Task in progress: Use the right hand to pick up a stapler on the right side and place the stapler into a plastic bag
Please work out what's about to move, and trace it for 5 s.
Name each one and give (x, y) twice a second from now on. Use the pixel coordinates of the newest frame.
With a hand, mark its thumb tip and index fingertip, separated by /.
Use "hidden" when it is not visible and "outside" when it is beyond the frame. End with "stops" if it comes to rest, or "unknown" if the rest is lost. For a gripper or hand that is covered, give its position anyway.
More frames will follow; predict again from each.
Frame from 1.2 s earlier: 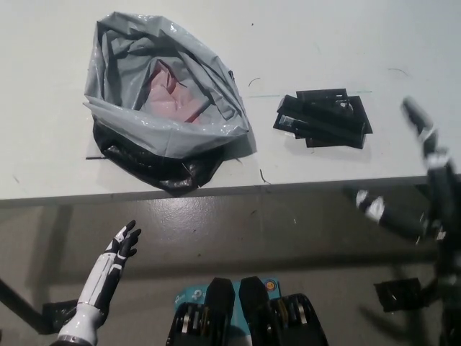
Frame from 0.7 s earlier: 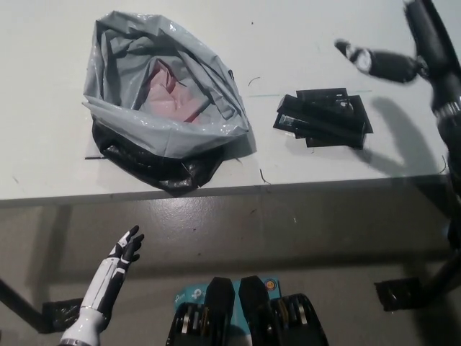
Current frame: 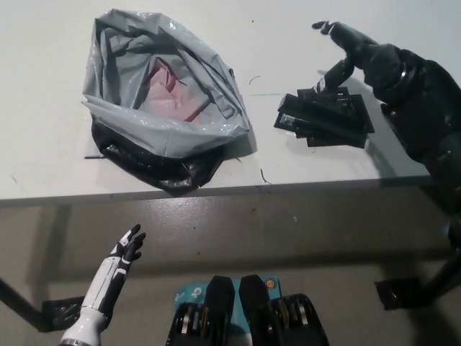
black stapler: (321, 121) (321, 121) (321, 121) (318, 112) (306, 87) (249, 69) (179, 97) (170, 83) (128, 28) (90, 24) (106, 110)
gray and black plastic bag: (166, 105) (166, 105) (166, 105) (166, 105) (165, 105) (151, 112) (124, 124) (120, 122) (120, 122) (120, 122) (119, 127)
left hand: (140, 254)/(140, 225) (142, 253)/(141, 223) (143, 252)/(143, 222) (143, 252)/(143, 222) (143, 252)/(143, 223) (144, 255)/(143, 226) (145, 257)/(144, 228) (146, 261)/(146, 232) (146, 263)/(147, 235) (155, 265)/(156, 237) (165, 264)/(167, 236)
right hand: (316, 91)/(312, 26) (310, 124)/(303, 63) (317, 147)/(310, 92) (316, 122)/(323, 90) (303, 95)/(308, 64) (241, 59)/(237, 29) (160, 61)/(150, 36) (149, 48)/(137, 14) outside outside (98, 119)/(85, 58)

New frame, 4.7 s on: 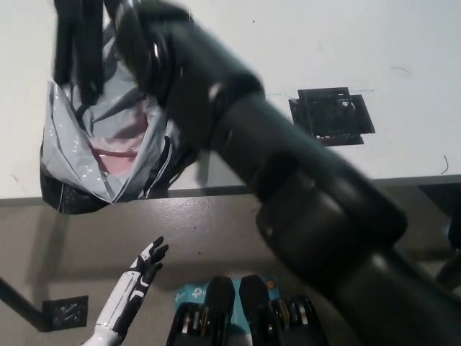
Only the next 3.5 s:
black stapler: (79, 37) (124, 158) stops
left hand: (161, 265)/(163, 237) (167, 264)/(169, 235) (167, 262)/(170, 234) (167, 252)/(170, 225) (168, 246)/(171, 218) (168, 240)/(171, 212) (164, 228)/(169, 202) (160, 216)/(166, 190)
right hand: outside (98, 119)/(85, 58) (135, 105)/(119, 30) outside outside (302, 205)/(326, 114) (337, 296)/(380, 197) (357, 293)/(420, 185)

